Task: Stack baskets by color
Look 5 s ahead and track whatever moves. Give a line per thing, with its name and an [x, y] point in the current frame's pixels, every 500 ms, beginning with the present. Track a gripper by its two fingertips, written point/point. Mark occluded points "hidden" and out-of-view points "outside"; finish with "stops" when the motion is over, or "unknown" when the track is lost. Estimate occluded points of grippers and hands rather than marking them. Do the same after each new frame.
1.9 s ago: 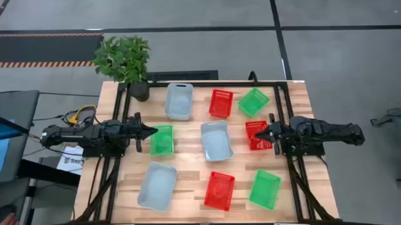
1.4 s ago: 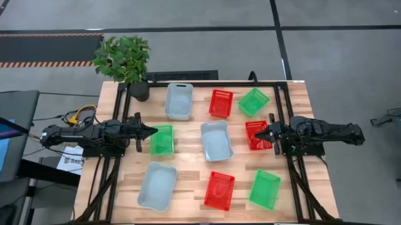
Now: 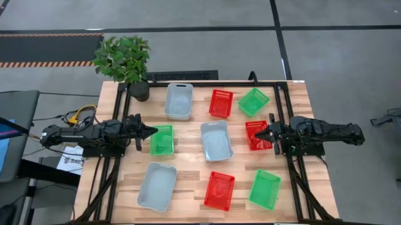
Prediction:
robot's left gripper: [158, 130]/[158, 130] [157, 123]/[157, 123] [153, 116]/[153, 116] [133, 101]/[129, 102] [138, 83]/[137, 87] [152, 89]/[154, 92] [158, 96]/[161, 99] [170, 102]/[174, 105] [164, 105]/[168, 107] stops
robot's right gripper: [254, 137]/[254, 135] [254, 132]/[254, 129] [255, 123]/[255, 120] [280, 103]/[278, 102] [285, 88]/[283, 85] [268, 73]/[274, 67] [265, 79]/[273, 77] [258, 99]/[267, 97] [262, 125]/[271, 122] [263, 133]/[271, 132] [265, 134]/[267, 133]

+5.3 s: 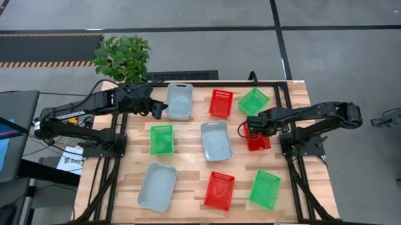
red plastic basket: [257, 136] [244, 121] [232, 107] [221, 96] [221, 98] [221, 100] [221, 102] [221, 102] [222, 102] [221, 96] [220, 101]
robot's right gripper: [265, 133]/[266, 133] [258, 124]/[259, 124] [236, 94]/[236, 94] [229, 95]/[229, 95] [228, 95]/[229, 95] [229, 97]/[230, 97] [227, 97]/[231, 98] [230, 97]/[234, 97] [227, 104]/[233, 104] [228, 101]/[228, 101] [227, 103]/[227, 103]

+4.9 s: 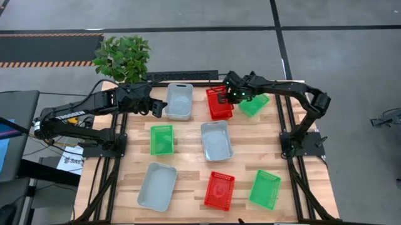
red plastic basket: [219, 191] [219, 191] [219, 191] [219, 191] [219, 191] [219, 191] [217, 192] [220, 184] [228, 144] [235, 94] [229, 97]
robot's right gripper: [227, 103]/[227, 103] [225, 107]/[228, 106] [225, 99]/[232, 99] [236, 120]/[242, 117] [235, 160]/[243, 159] [226, 190]/[233, 190] [224, 187]/[231, 187] [226, 186]/[226, 186] [235, 134]/[235, 134] [238, 86]/[239, 86] [230, 90]/[230, 89]

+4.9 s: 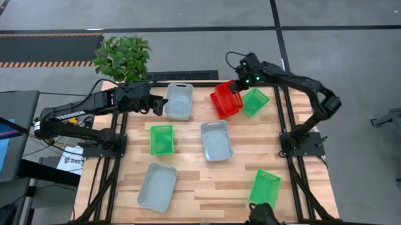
red plastic basket: [229, 96] [228, 101] [227, 104] stops
green plastic basket: [265, 189] [265, 189] [265, 189] [265, 189] [265, 189] [265, 189] [265, 189] [261, 187] [254, 175] [252, 151] [253, 125]
robot's right gripper: [231, 89]/[231, 88] [229, 94]/[229, 93] [227, 87]/[232, 84] [244, 114]/[250, 110] [262, 152]/[270, 150] [272, 177]/[283, 177] [273, 192]/[283, 190] [267, 195]/[277, 194] [261, 177]/[262, 177] [265, 134]/[265, 134] [272, 94]/[272, 94]

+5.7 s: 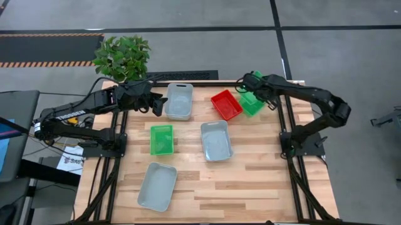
green plastic basket: [254, 88] [252, 95] [252, 98] [253, 101] stops
grey plastic basket: [217, 141] [217, 141] [217, 141] [217, 141] [217, 141] [217, 141] [217, 141] [217, 141] [208, 122] [198, 104] [189, 93]
robot's left gripper: [163, 95]/[167, 98] [163, 95]/[167, 98] [163, 95]/[167, 98] [163, 94]/[167, 97] [165, 99]/[169, 103] [161, 106]/[165, 109] [161, 105]/[164, 108] [160, 105]/[164, 108] [160, 104]/[164, 106] [159, 103]/[163, 105] [146, 88]/[151, 90]
robot's right gripper: [261, 95]/[261, 95] [258, 103]/[258, 103] [256, 105]/[257, 107] [256, 104]/[260, 109] [241, 106]/[249, 107] [232, 138]/[239, 137] [228, 139]/[236, 136] [226, 139]/[235, 135] [230, 142]/[230, 142] [219, 117]/[219, 117] [191, 89]/[191, 89]

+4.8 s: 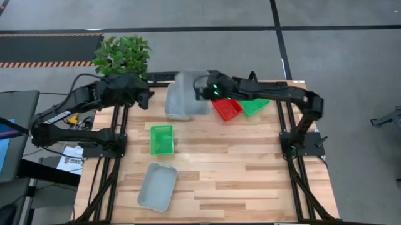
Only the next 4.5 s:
grey plastic basket: [193, 93] [182, 92] [181, 92] [183, 92] [180, 94] [177, 96] [174, 98] [175, 101] stops
robot's left gripper: [150, 90]/[154, 93] [146, 88]/[151, 90] [146, 87]/[150, 89] [146, 87]/[150, 89] [146, 87]/[150, 90] [146, 87]/[150, 90] [146, 87]/[150, 90] [144, 93]/[149, 96] [137, 119]/[141, 122] [145, 148]/[149, 150]
robot's right gripper: [200, 94]/[200, 94] [185, 92]/[185, 92] [190, 97]/[190, 97] [191, 98]/[192, 98] [189, 97]/[191, 98] [182, 94]/[188, 96] [180, 95]/[185, 96] [186, 107]/[191, 104] [211, 148]/[216, 142] [226, 163]/[231, 157]

